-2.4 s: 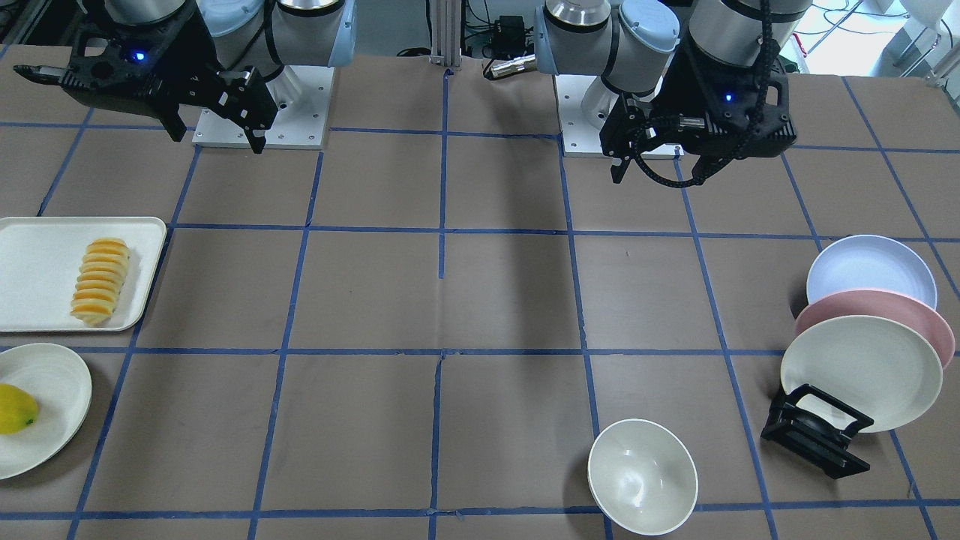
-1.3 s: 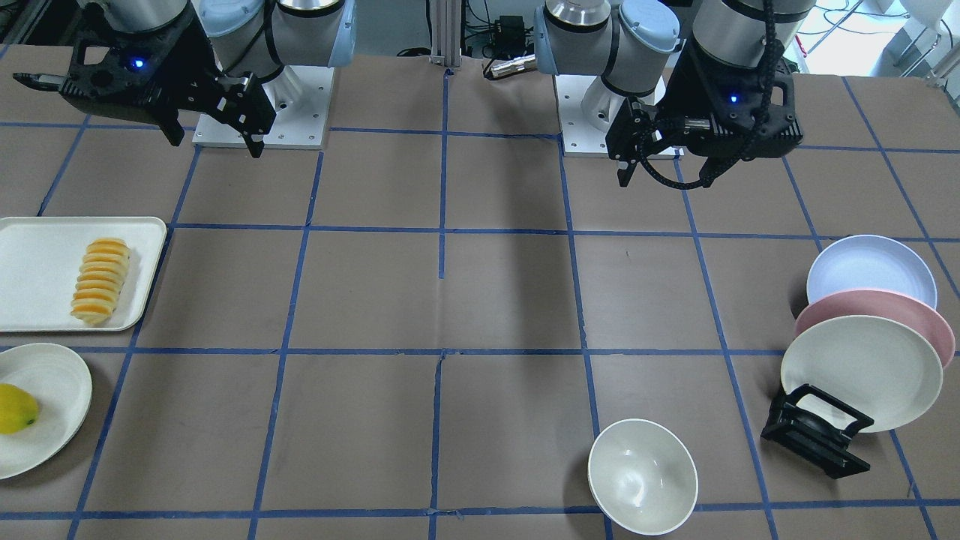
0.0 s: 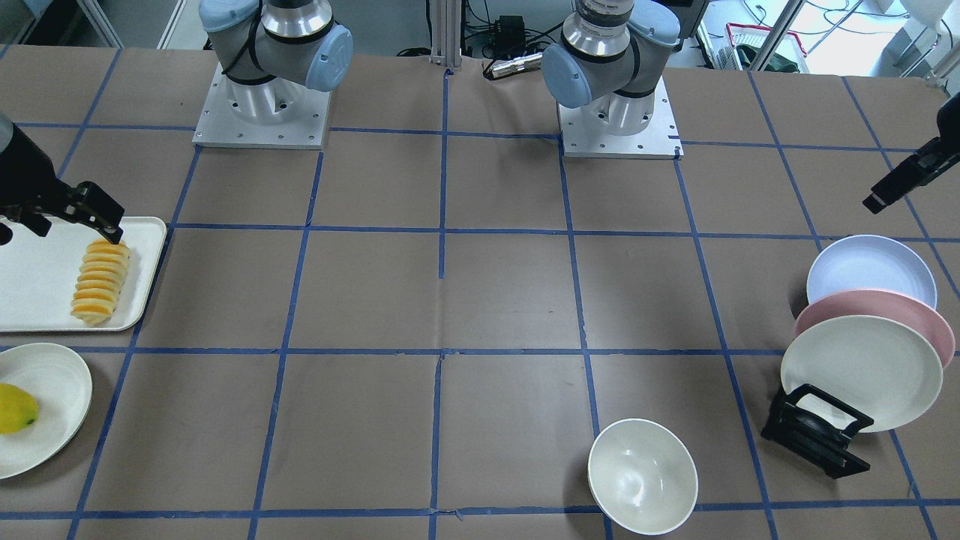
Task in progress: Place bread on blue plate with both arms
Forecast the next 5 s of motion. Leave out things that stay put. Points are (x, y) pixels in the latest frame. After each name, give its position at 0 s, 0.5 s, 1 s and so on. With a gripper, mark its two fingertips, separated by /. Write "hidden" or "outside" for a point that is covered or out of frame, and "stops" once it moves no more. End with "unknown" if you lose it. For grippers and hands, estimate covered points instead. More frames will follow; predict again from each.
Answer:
ridged yellow bread: (99, 280) (99, 280) (99, 280) (99, 280) (98, 280) (96, 279) (89, 263) (89, 250) (95, 241) (101, 234) (108, 233)
blue plate: (871, 279) (871, 279) (871, 279) (871, 279) (869, 280) (866, 280) (870, 287) (877, 284) (885, 274) (887, 258) (849, 207)
robot's left gripper: (920, 176)/(873, 208) outside/(940, 224) (956, 207)/(929, 245) (927, 229)/(903, 263) (921, 251)/(905, 276) (914, 259)/(902, 277) (910, 269)/(910, 269) (917, 266)/(917, 266) (923, 255)/(923, 255) (933, 221)/(933, 221) (901, 171)/(901, 171)
robot's right gripper: (118, 237)/(51, 230) (98, 259)/(36, 256) (99, 282)/(41, 283) (116, 288)/(62, 290) (123, 289)/(73, 291) (113, 288)/(90, 289) (93, 271)/(80, 271) (89, 256)/(80, 256) (98, 248)/(90, 248) (106, 245)/(98, 244) (112, 243)/(104, 243)

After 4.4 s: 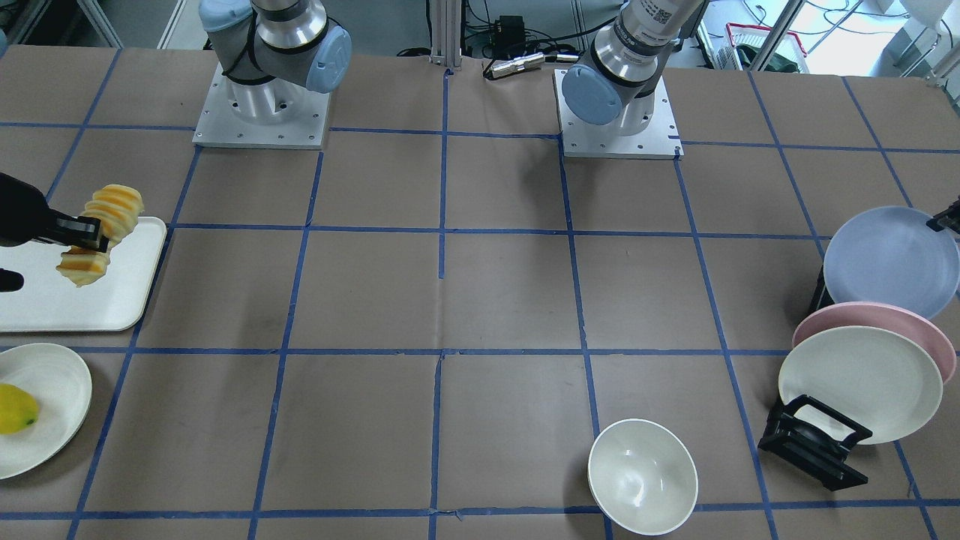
ridged yellow bread: (101, 234) (107, 233) (110, 232) (113, 231) (115, 231) (118, 231) (148, 230) (194, 229) (310, 255) (391, 277) (416, 295)
blue plate: (891, 264) (853, 213) (750, 219) (643, 238) (554, 277) (466, 315) (443, 324) stops
robot's left gripper: (933, 225)/(933, 225) (907, 175)/(907, 175) (831, 168)/(831, 168) (695, 217)/(695, 217) (557, 284)/(557, 284) (497, 294)/(497, 294) (502, 296)/(485, 304) (579, 308)/(532, 321) (652, 267)/(593, 274) (672, 193)/(602, 190) (694, 155)/(622, 152)
robot's right gripper: (105, 246)/(97, 245) (112, 243)/(104, 243) (118, 243)/(109, 243) (118, 242)/(109, 241) (120, 242)/(112, 241) (123, 242)/(115, 240) (129, 242)/(121, 241) (197, 240)/(189, 239) (314, 259)/(306, 259) (413, 288)/(405, 289) (453, 324)/(446, 324)

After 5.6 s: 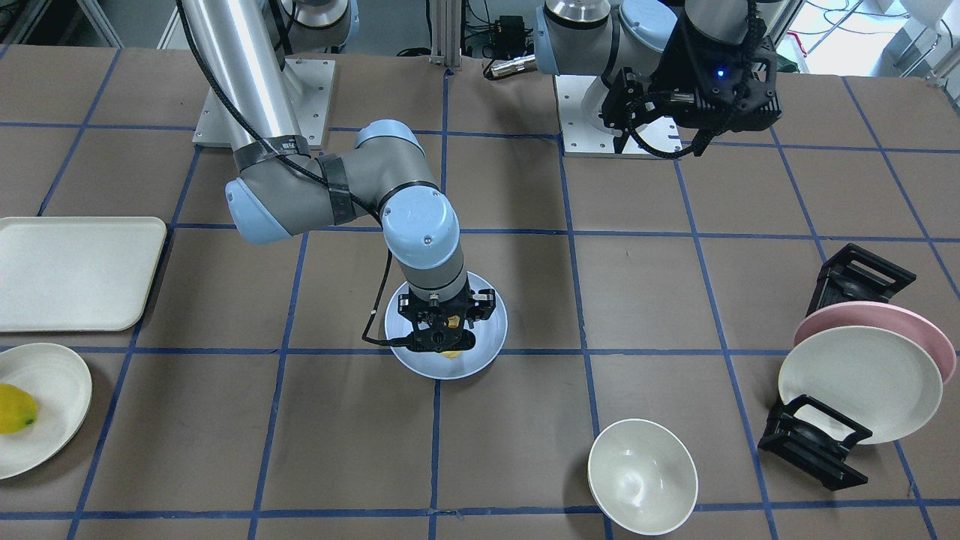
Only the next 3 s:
robot's right gripper: (465, 321)/(444, 322) (482, 312)/(431, 315) (463, 303)/(406, 305) (365, 279)/(301, 271) (267, 243)/(199, 228) (260, 210)/(190, 198) (264, 205)/(193, 193)

